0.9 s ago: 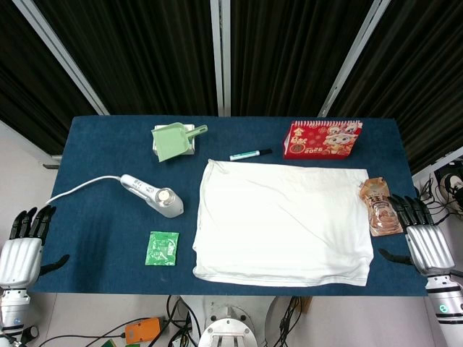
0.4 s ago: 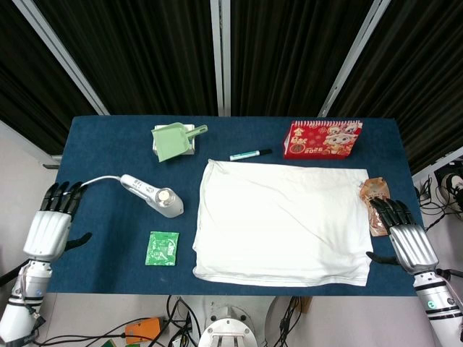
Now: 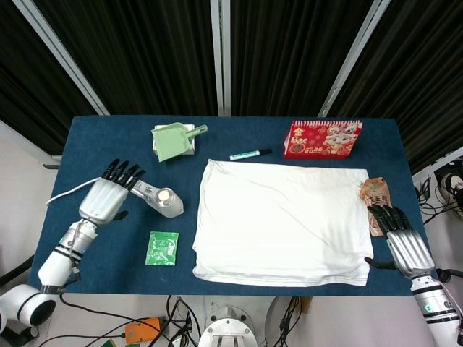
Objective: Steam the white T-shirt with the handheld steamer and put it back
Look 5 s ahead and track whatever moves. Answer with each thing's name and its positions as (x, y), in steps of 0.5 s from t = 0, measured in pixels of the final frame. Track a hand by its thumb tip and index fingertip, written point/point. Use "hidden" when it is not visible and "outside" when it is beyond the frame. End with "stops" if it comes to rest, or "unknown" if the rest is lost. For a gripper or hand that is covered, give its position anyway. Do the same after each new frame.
white handheld steamer: (155, 197) (155, 197) (155, 198) (155, 199) (155, 202) (155, 203) (161, 203) (202, 215) (227, 224) (209, 205) (203, 208)
left robot hand: (127, 212)/(145, 171) (143, 203)/(158, 174) (143, 205)/(155, 181) (144, 207)/(155, 186) (144, 211)/(155, 191) (144, 213)/(153, 194) (150, 215)/(156, 197) (188, 223)/(197, 207) (214, 231)/(227, 216) (200, 214)/(210, 199) (192, 217)/(201, 202)
right robot hand: (365, 259)/(367, 207) (362, 262)/(365, 210) (362, 262)/(364, 211) (361, 262)/(364, 212) (361, 262)/(365, 212) (357, 265)/(358, 214) (348, 273)/(340, 223) (339, 267)/(322, 239) (337, 265)/(318, 243) stops

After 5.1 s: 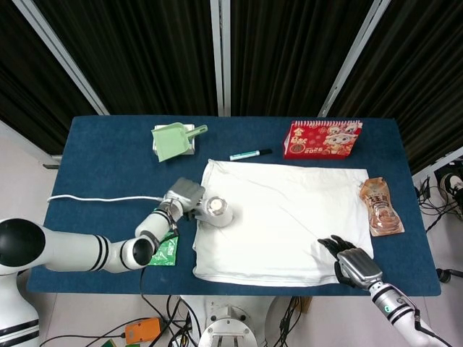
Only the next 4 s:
white handheld steamer: (203, 209) (236, 231) (234, 216) (230, 214) (229, 237) (216, 220) (170, 196) (156, 197) (157, 197)
left robot hand: (192, 218)/(200, 203) (223, 239)/(236, 225) (223, 226)/(235, 210) (219, 224)/(230, 208) (218, 243)/(231, 230) (204, 229)/(215, 213) (159, 209)/(164, 192) (143, 210)/(148, 184) (138, 210)/(147, 167)
right robot hand: (336, 262)/(318, 240) (337, 264)/(318, 241) (338, 264)/(320, 241) (338, 264)/(320, 241) (338, 264)/(320, 241) (346, 259)/(329, 235) (366, 251)/(357, 218) (378, 249)/(375, 211) (383, 249)/(385, 208)

